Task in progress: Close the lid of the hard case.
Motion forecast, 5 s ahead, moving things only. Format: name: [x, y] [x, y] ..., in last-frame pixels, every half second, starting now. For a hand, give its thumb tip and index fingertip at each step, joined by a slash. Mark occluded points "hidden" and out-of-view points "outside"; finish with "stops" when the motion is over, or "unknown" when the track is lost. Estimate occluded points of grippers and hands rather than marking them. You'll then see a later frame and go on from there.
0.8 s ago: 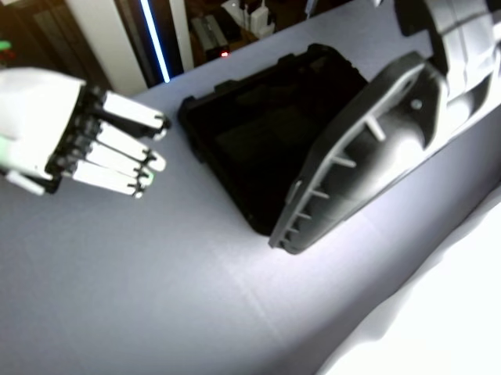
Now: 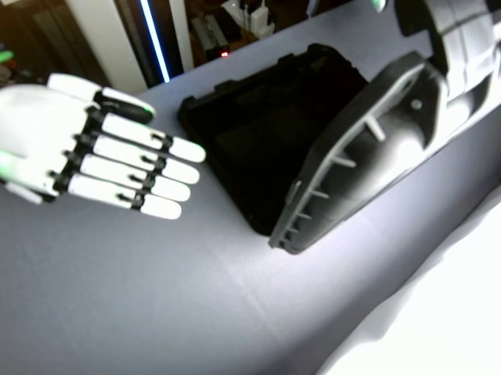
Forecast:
black hard case lid: [406, 129] [406, 129] [406, 129] [406, 129] [406, 129] [404, 127] [392, 114] [366, 100] [338, 98] [312, 100] [304, 103]
left robot hand: [153, 114]/[204, 155] [185, 134]/[236, 196] [219, 174]/[278, 245] [239, 182]/[301, 259] [249, 169]/[326, 246] [257, 153]/[347, 229] [254, 119]/[350, 190] [236, 85]/[333, 147] [216, 82]/[301, 134] [196, 77]/[281, 118] [179, 77]/[256, 112]
right robot hand: [379, 11]/[419, 27] [394, 9]/[415, 39] [409, 43]/[445, 70] [424, 51]/[466, 92] outside outside outside outside [468, 0]/[492, 29] [420, 8]/[455, 41] [387, 16]/[421, 49]

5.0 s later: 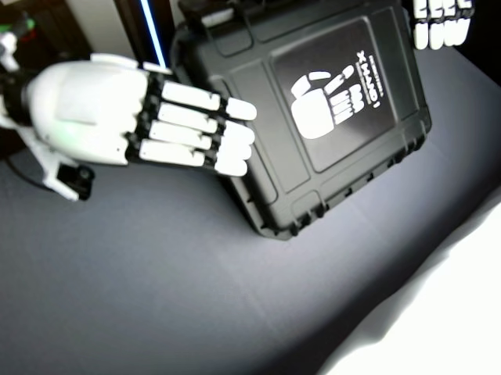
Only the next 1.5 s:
black hard case lid: [304, 103] [298, 116] [297, 123] [297, 125]
left robot hand: [179, 77]/[256, 112] [160, 92]/[225, 126] [162, 87]/[225, 119] [181, 73]/[245, 102]
right robot hand: [387, 16]/[421, 49] [372, 15]/[406, 44] [363, 12]/[400, 36] [350, 21]/[389, 42]

